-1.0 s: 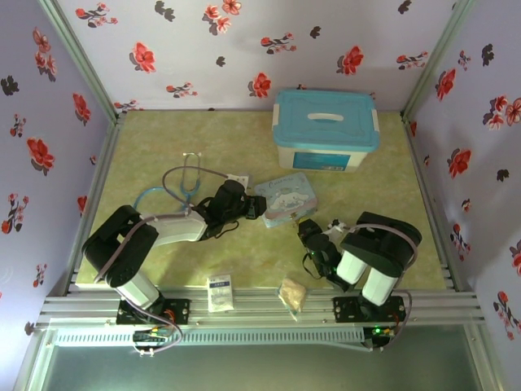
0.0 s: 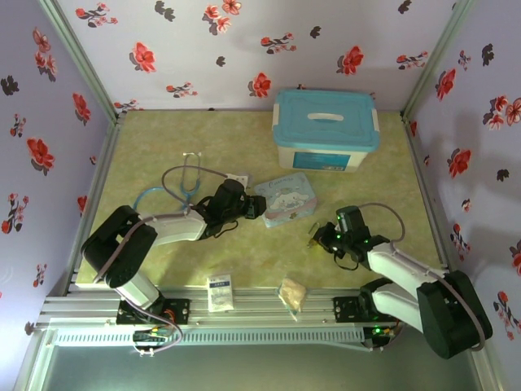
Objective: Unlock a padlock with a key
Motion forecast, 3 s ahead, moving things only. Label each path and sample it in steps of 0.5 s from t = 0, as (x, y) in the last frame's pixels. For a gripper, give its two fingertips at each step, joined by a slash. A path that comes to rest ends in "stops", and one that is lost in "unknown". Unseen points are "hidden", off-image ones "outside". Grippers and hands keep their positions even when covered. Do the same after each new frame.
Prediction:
light blue cartoon tin box: (285, 199) (285, 199) (292, 194) stops
robot's left gripper: (250, 199)/(262, 199) (247, 201)/(264, 201) (263, 191)/(280, 189) (251, 167)/(269, 165) (155, 167)/(187, 163) (138, 188)/(167, 184) (138, 186)/(166, 181)
robot's right gripper: (316, 236)/(317, 237) (318, 237)/(327, 241) (331, 225)/(343, 230) (339, 215)/(359, 224) (364, 195)/(393, 206) (360, 185)/(388, 193) (354, 178)/(381, 185)

